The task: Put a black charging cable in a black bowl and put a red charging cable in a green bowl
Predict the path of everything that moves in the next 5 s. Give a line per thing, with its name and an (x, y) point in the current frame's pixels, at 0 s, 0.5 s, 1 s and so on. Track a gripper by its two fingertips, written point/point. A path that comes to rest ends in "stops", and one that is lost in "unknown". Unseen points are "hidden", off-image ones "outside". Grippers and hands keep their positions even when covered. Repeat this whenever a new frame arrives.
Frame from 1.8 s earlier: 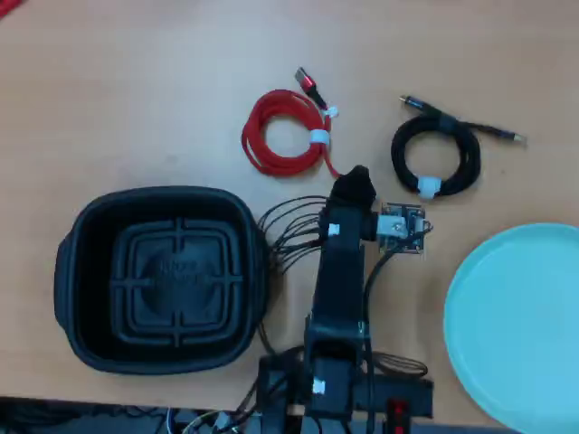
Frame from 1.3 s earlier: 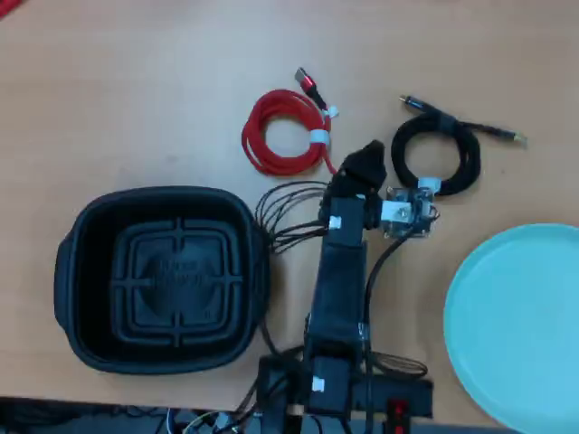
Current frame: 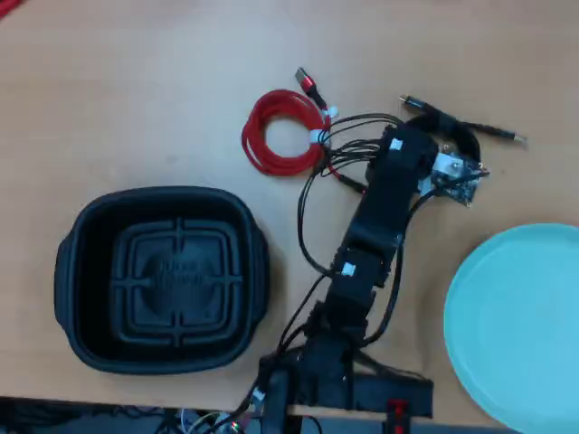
black coiled charging cable: (439, 152) (439, 152) (439, 152) (435, 153) (415, 157) (393, 147) (337, 141) (247, 157) (193, 222) (178, 269) (169, 294)
black robot gripper: (417, 142)/(401, 181) (421, 154)/(401, 189) (419, 157)/(402, 191) (408, 174)/(402, 187) (393, 177)/(388, 190) (373, 173)/(370, 186) (322, 172)/(323, 185) (252, 194)/(258, 204) (215, 256)/(225, 263) (202, 298)/(213, 302) (193, 318)/(205, 321)

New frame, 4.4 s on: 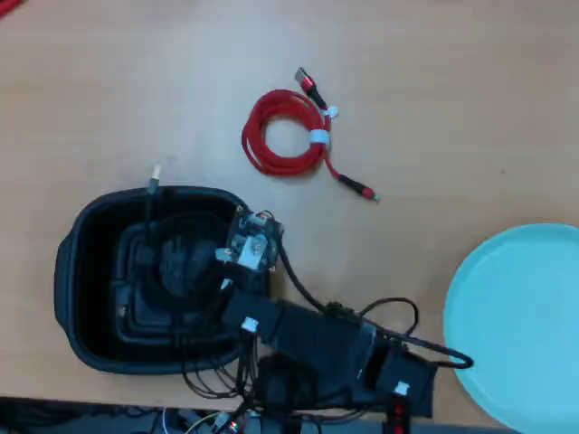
black coiled charging cable: (179, 264) (171, 291) (160, 305) (161, 285) stops
black square bowl: (162, 279) (162, 279) (156, 279) (139, 265) stops
black robot gripper: (204, 293)/(214, 297) (195, 318)/(207, 321) (185, 319)/(197, 321) (175, 302)/(204, 310) (185, 255)/(213, 271) (206, 221)/(229, 240) (227, 187)/(246, 209) (246, 157)/(260, 182) (258, 148)/(270, 177) (270, 144)/(279, 176) (274, 151)/(281, 176)

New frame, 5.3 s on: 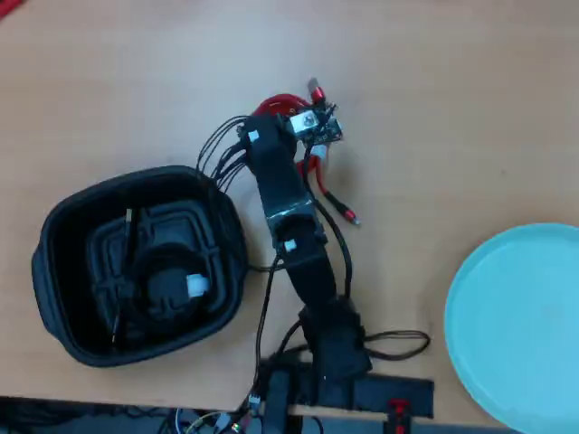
red coiled charging cable: (291, 138) (305, 156) (335, 141) (425, 166) (475, 190) (527, 229) (557, 267) (543, 315) (542, 314) (547, 309) (547, 309)
black robot gripper: (278, 164)/(281, 177) (289, 180)/(292, 193) (318, 171)/(319, 184) (405, 192)/(399, 203) (449, 221)/(440, 231) (500, 254)/(489, 260) (529, 283)/(517, 286) (513, 317)/(499, 318) (525, 316)/(498, 319) (557, 308)/(511, 314) (524, 272)/(491, 284)

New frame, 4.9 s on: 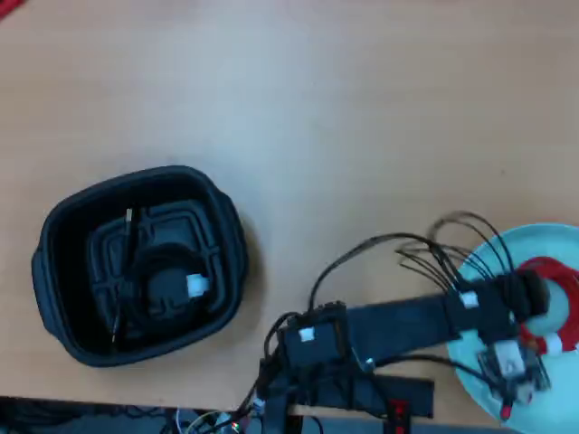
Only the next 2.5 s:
black robot gripper: (546, 289)/(508, 298) (438, 201)/(419, 225) (383, 187)/(378, 203) (376, 205)/(374, 211) stops

